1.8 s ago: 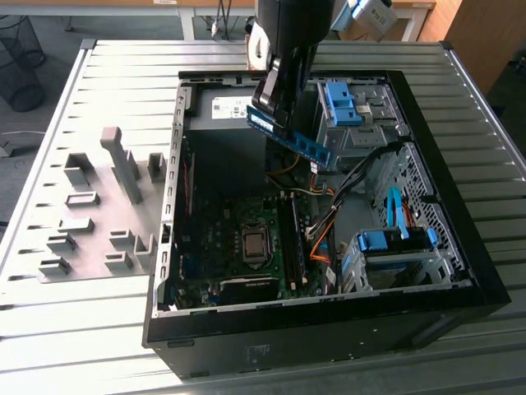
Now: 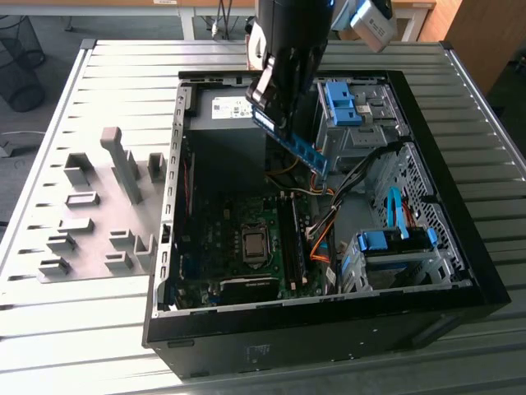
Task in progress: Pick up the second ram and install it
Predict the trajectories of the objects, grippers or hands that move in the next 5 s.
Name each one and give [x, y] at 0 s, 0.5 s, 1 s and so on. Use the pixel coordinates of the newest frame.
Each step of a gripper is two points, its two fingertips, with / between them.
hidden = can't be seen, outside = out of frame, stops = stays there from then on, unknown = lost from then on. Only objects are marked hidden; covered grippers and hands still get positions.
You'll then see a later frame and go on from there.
blue RAM stick: [288, 141] [288, 142] [288, 144] [288, 146] [288, 148] [288, 150] [288, 152] [288, 155] stops

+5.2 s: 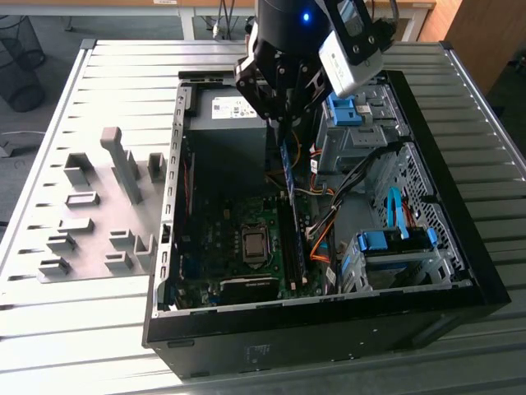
blue RAM stick: [285, 158] [285, 158] [284, 158] [284, 160] [284, 164] [284, 168] [284, 168] [284, 169] [285, 172] [285, 174] [285, 177]
black robot gripper: [279, 146]/[285, 146] [279, 146]/[285, 146] [279, 146]/[285, 146] [279, 149]/[285, 148] [279, 153]/[285, 152] [279, 157]/[285, 156] [279, 157]/[285, 156] [279, 158]/[285, 158] [279, 161]/[286, 160] [280, 164]/[286, 163] [280, 167]/[287, 166]

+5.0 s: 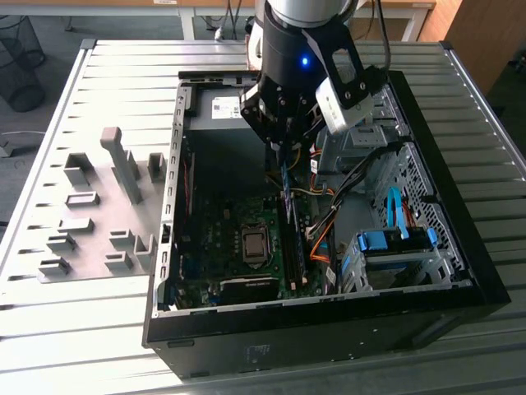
blue RAM stick: [285, 177] [286, 181] [286, 185] [286, 188] [286, 188] [287, 189] [287, 192] [289, 198] [289, 204] [289, 208] [290, 212]
black robot gripper: [280, 167]/[287, 166] [281, 171]/[287, 171] [281, 176]/[287, 175] [281, 179]/[288, 178] [281, 179]/[288, 179] [282, 180]/[288, 179] [282, 183]/[289, 182] [284, 189]/[290, 188] [284, 195]/[291, 194] [285, 200]/[291, 199] [286, 204]/[292, 203]

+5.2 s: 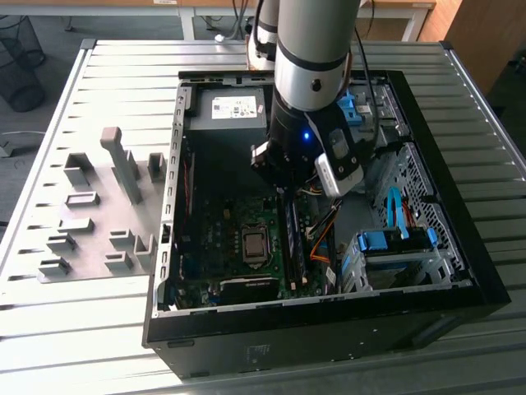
blue RAM stick: [290, 213] [290, 216] [291, 218] [293, 219] [293, 221] [292, 223] [291, 226] [290, 229] stops
black robot gripper: [286, 206]/[292, 205] [286, 209]/[292, 208] [286, 210]/[292, 209] [289, 211]/[295, 211] [289, 214]/[294, 213] [288, 217]/[294, 216] [288, 219]/[294, 219] [288, 223]/[293, 222] stops

